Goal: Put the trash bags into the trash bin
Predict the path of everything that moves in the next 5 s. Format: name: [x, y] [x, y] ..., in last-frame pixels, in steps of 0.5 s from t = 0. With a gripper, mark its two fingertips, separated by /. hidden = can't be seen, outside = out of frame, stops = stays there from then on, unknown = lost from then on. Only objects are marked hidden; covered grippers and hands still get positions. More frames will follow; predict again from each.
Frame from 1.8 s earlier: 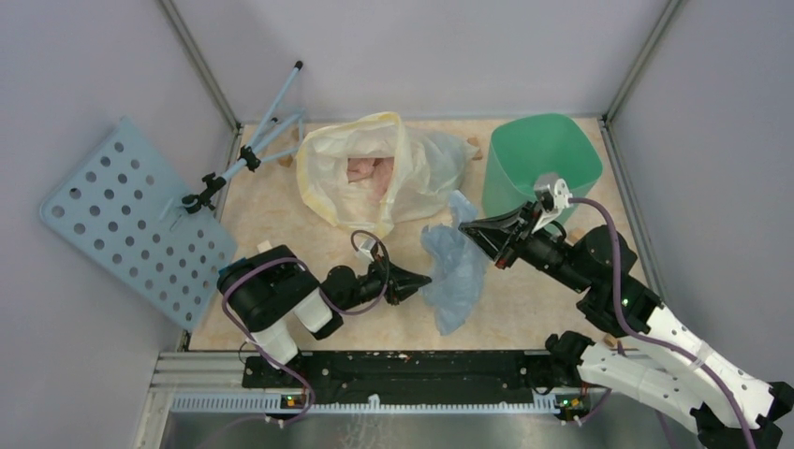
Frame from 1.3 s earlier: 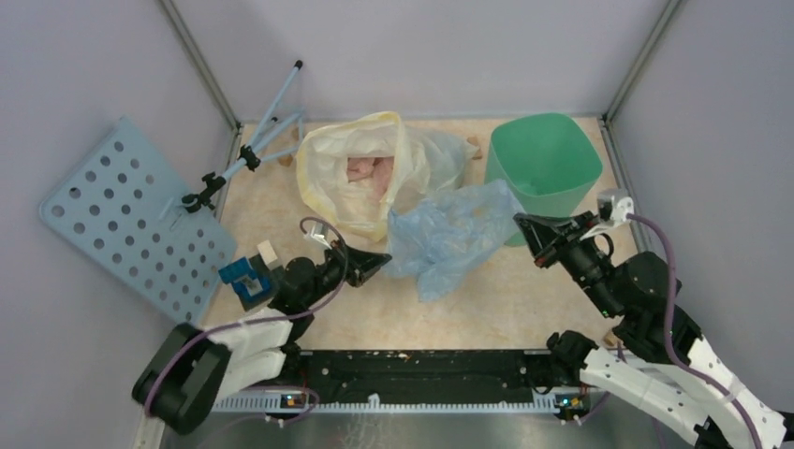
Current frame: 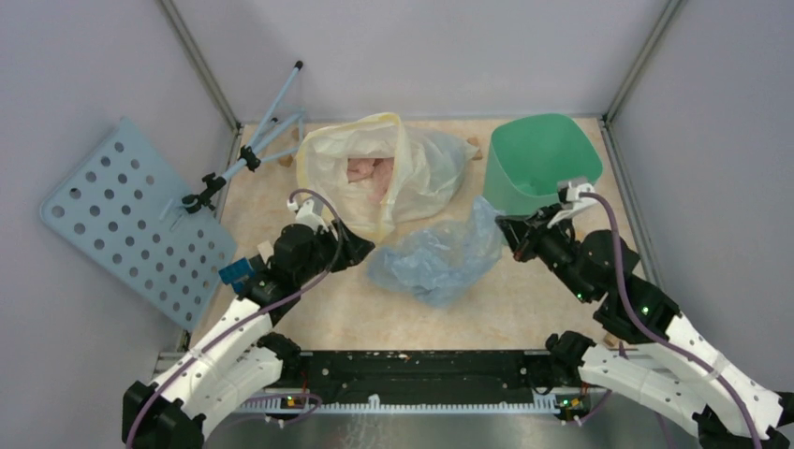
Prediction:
blue plastic bag: [439, 257] [491, 217] [466, 246] [441, 275] [440, 275] [440, 275] [440, 275] [439, 274] [435, 270] [431, 269] [427, 267]
robot's left gripper: [356, 249]/[372, 244] [357, 247]/[381, 243] [351, 244]/[375, 240] [355, 257]/[378, 251] [347, 261]/[371, 254] [353, 262]/[373, 259] [361, 252]/[378, 251] [367, 253]/[381, 253] [368, 245]/[368, 245] [373, 234]/[373, 234] [378, 230]/[378, 230]
robot's right gripper: [497, 217]/[498, 216] [524, 173]/[525, 173] [411, 242]/[416, 235] [444, 244]/[472, 225] [457, 252]/[493, 241] [461, 253]/[486, 247] [459, 254]/[480, 248] [459, 253]/[480, 247] [458, 254]/[481, 247] [429, 259]/[448, 242] [400, 258]/[415, 227]

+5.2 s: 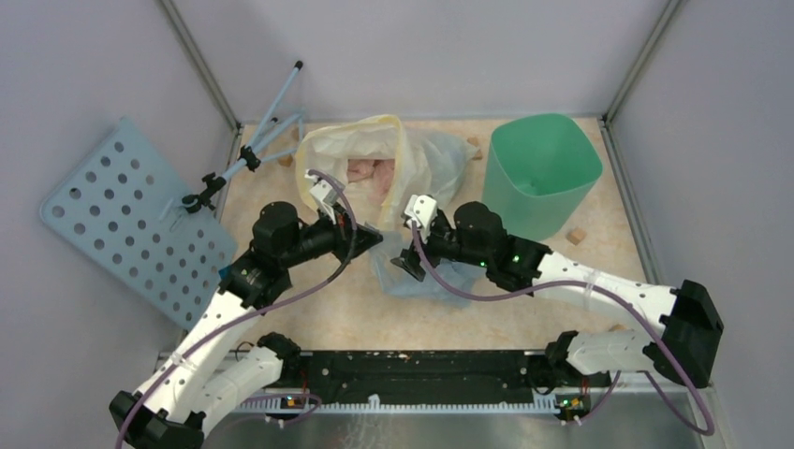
blue plastic bag: [427, 267] [424, 267] [422, 267] [421, 268] [418, 268] [416, 270] [416, 271] [414, 273] [427, 286] stops
robot's left gripper: [382, 236]/[382, 236] [381, 236]/[381, 236] [353, 226]/[379, 231] [353, 223]/[376, 220] [361, 223]/[378, 217] [357, 232]/[369, 222] [365, 232]/[365, 232] [350, 227]/[350, 227] [337, 216]/[337, 216] [339, 243]/[362, 230] [344, 251]/[363, 249]
robot's right gripper: [391, 260]/[406, 225] [389, 245]/[389, 245] [395, 241]/[395, 240] [395, 243]/[395, 243] [392, 244]/[392, 244] [387, 241]/[387, 240] [384, 243]/[385, 242] [399, 262]/[419, 235] [430, 280]/[456, 255] [434, 279]/[461, 254] [447, 268]/[473, 253]

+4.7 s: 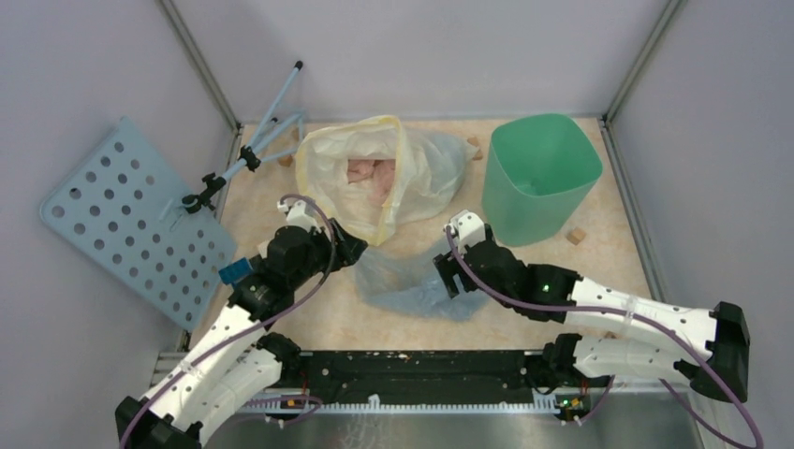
blue plastic bag: [422, 283] [422, 283] [424, 283] [426, 279] [417, 255] [401, 217] [400, 228] [399, 247] [398, 248] [400, 244] [407, 243]
robot's left gripper: [346, 249]/[365, 243] [343, 254]/[360, 253] [341, 265]/[364, 262] [350, 259]/[357, 258] [343, 236]/[343, 236] [287, 165]/[287, 165] [340, 237]/[340, 237] [341, 227]/[341, 227] [352, 229]/[352, 229] [334, 224]/[334, 224] [304, 221]/[304, 221]
robot's right gripper: [441, 271]/[469, 251] [447, 266]/[474, 252] [448, 263]/[478, 250] [447, 258]/[468, 253] [447, 242]/[448, 242] [446, 171]/[446, 171] [473, 261]/[479, 259] [446, 265]/[470, 250] [425, 262]/[462, 258] [447, 234]/[479, 242] [488, 235]/[512, 239]

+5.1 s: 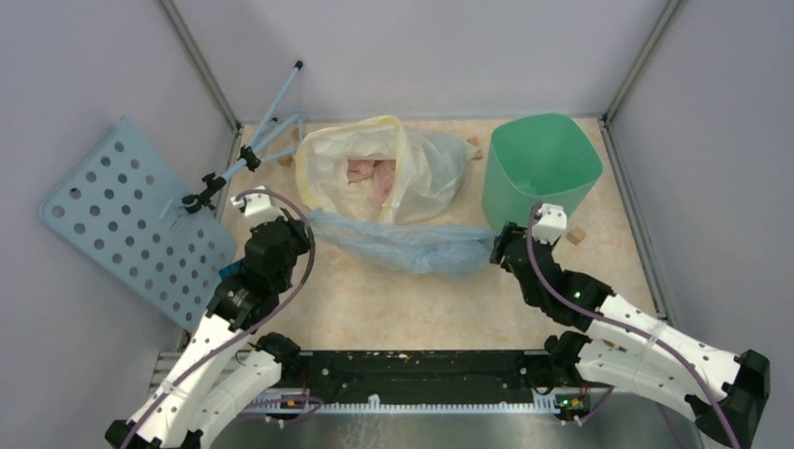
blue plastic bag: [409, 244] [416, 264] [417, 274] [412, 277] [419, 263] [417, 253] [419, 251] [418, 252] [416, 254] [419, 249] [417, 238]
robot's left gripper: [300, 222]/[300, 222] [335, 216]/[335, 216] [352, 219]/[352, 219] [356, 219]/[356, 219] [338, 218]/[338, 218] [322, 221]/[336, 217] [334, 230]/[351, 231] [406, 271]/[416, 280] [425, 262]/[440, 276] [442, 274]/[442, 274] [406, 273]/[406, 273]
robot's right gripper: [499, 238]/[523, 243] [461, 245]/[487, 239] [441, 268]/[464, 253] [418, 296]/[435, 275] [455, 241]/[456, 241] [485, 224]/[486, 224] [462, 221]/[462, 221] [452, 222]/[453, 222] [450, 224]/[451, 224] [453, 221]/[454, 221] [485, 208]/[486, 208]

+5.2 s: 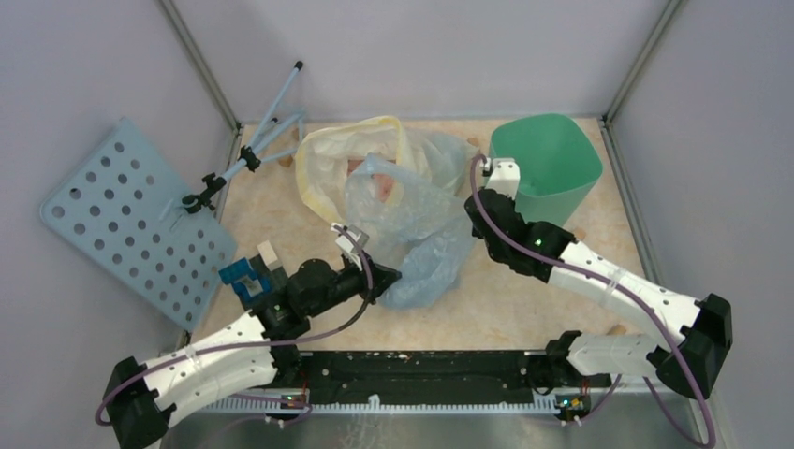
blue plastic bag: [413, 231] [422, 238] [429, 235] [434, 232] [431, 234] [429, 238] [434, 250] [433, 253] [427, 257] [420, 261] [416, 259]
robot's left gripper: [401, 274]/[401, 274] [430, 265]/[430, 265] [445, 270]/[445, 270] [439, 256]/[439, 256] [435, 258]/[435, 258] [434, 261]/[434, 261] [435, 264]/[435, 264] [433, 265]/[433, 265] [426, 259]/[426, 259] [411, 256]/[422, 258] [406, 242]/[427, 249]
robot's right gripper: [483, 210]/[484, 210] [435, 216]/[435, 216] [445, 199]/[461, 202] [495, 226]/[527, 225] [498, 256]/[515, 256] [432, 278]/[446, 269] [411, 289]/[416, 275] [434, 279]/[440, 268] [435, 272]/[435, 272] [462, 257]/[462, 256] [483, 234]/[483, 234]

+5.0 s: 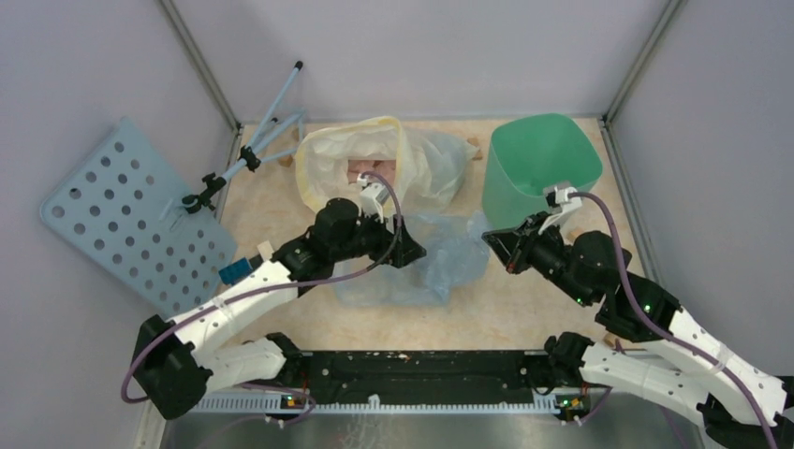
blue plastic bag: [416, 259] [438, 273] [442, 275] [446, 274] [444, 274] [441, 234] [438, 246] [432, 246] [434, 246] [428, 247] [413, 244]
robot's left gripper: [404, 244]/[425, 251] [412, 268]/[412, 268] [378, 261]/[399, 265] [363, 299]/[391, 301] [369, 298]/[369, 298] [365, 223]/[365, 223] [379, 231]/[379, 231] [384, 230]/[384, 230] [394, 229]/[394, 229] [401, 223]/[401, 223] [355, 214]/[355, 214]
robot's right gripper: [484, 233]/[484, 233] [472, 227]/[472, 226] [468, 224]/[469, 224] [472, 221]/[472, 221] [493, 221]/[493, 221] [521, 215]/[536, 212] [483, 237]/[488, 233] [430, 260]/[431, 260] [422, 253]/[423, 252] [421, 246]/[421, 246] [433, 249]/[433, 249]

